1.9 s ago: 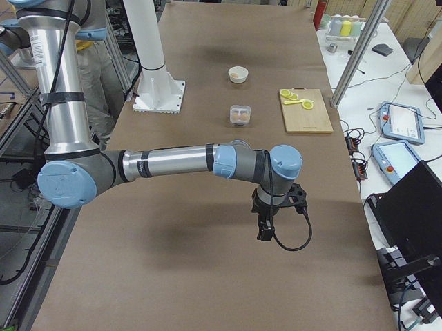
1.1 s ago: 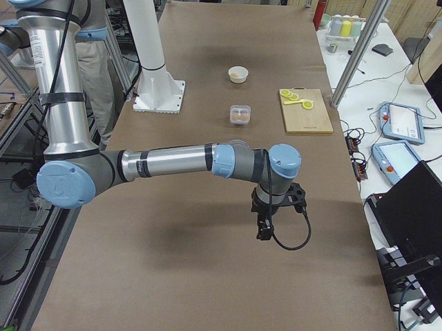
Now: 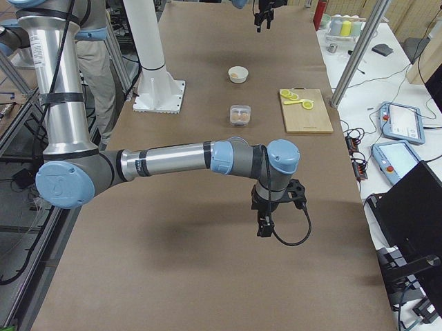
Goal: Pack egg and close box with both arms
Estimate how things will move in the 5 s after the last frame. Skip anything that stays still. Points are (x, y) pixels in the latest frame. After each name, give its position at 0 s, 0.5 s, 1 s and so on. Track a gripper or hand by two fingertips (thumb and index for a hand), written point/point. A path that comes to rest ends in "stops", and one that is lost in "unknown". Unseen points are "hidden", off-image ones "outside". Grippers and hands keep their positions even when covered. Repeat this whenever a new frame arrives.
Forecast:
bystander's hand: outside outside outside outside (88, 68)/(86, 72) (92, 67)/(92, 72) (96, 65)/(97, 72) (96, 66)/(99, 72) (95, 67)/(98, 74) stops
robot's left gripper: (267, 32)/(258, 35) (263, 46)/(252, 49) (258, 56)/(248, 58) (254, 61)/(244, 63) (250, 65)/(240, 68) (248, 69)/(238, 71) (245, 72)/(236, 74) (243, 73)/(234, 76) stops

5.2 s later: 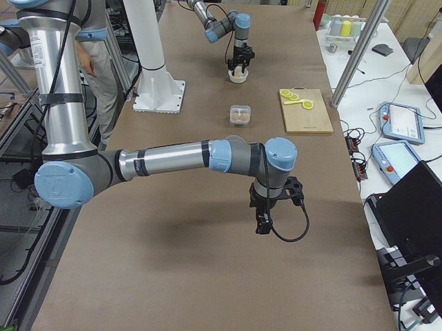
brown egg: (236, 76) (237, 76) (238, 75) (239, 75) (239, 75) (239, 74) (239, 73) (241, 72) (244, 77) (248, 83) (251, 90)
robot's left gripper: (242, 75)/(233, 77) (242, 76)/(233, 78) (241, 77)/(233, 79) (240, 78)/(233, 80) (240, 78)/(234, 79) (241, 77)/(234, 78) (241, 77)/(234, 78) (243, 75)/(236, 76) (247, 75)/(240, 77) (251, 82)/(245, 84) (252, 92)/(245, 94)

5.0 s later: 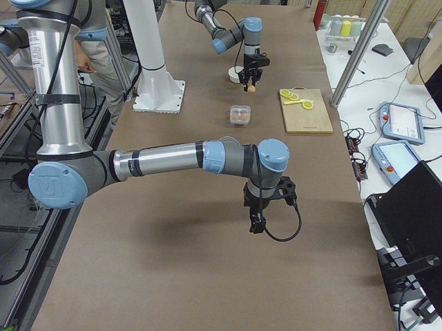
brown egg: (251, 89) (246, 97) (242, 105) (239, 107) (236, 109) stops
robot's left gripper: (252, 92)/(246, 93) (249, 102)/(242, 104) (242, 107)/(236, 109) (239, 110)/(232, 111) (240, 109)/(231, 111) (244, 105)/(231, 109) (259, 89)/(246, 92) (274, 62)/(263, 65) (291, 29)/(284, 33) (290, 2)/(288, 8) outside
robot's right gripper: (247, 207)/(253, 231) (247, 207)/(253, 231) (247, 207)/(253, 231) (247, 207)/(253, 231) (247, 207)/(253, 231) (247, 206)/(253, 230) (249, 203)/(256, 226) (251, 196)/(259, 218) (251, 192)/(259, 213) (251, 187)/(261, 208) (256, 172)/(264, 188)

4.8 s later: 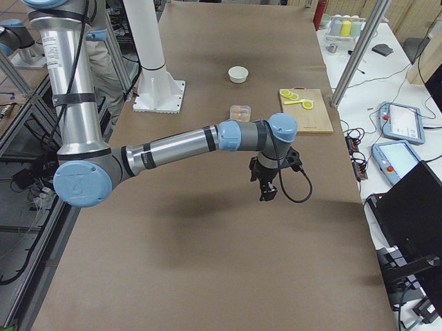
robot's left gripper: outside/(282, 2) outside outside outside outside outside outside outside outside stops
robot's right gripper: (253, 181)/(263, 200) (259, 155)/(260, 156) (252, 142)/(252, 142) (243, 126)/(243, 126) (244, 120)/(244, 120) (245, 118)/(245, 118) (244, 108)/(244, 108) (250, 95)/(250, 95) (272, 87)/(274, 102) (296, 114)/(300, 133) (297, 162)/(306, 182)

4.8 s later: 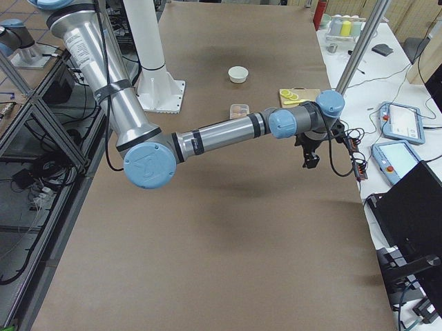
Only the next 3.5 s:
robot's left gripper: outside outside outside outside outside outside stops
robot's right gripper: (297, 146)/(305, 166) (290, 191)/(301, 212) (265, 220)/(272, 244) (245, 222)/(251, 246) (240, 217)/(245, 241) (241, 214)/(247, 238) (238, 216)/(242, 240) (237, 223)/(241, 248)

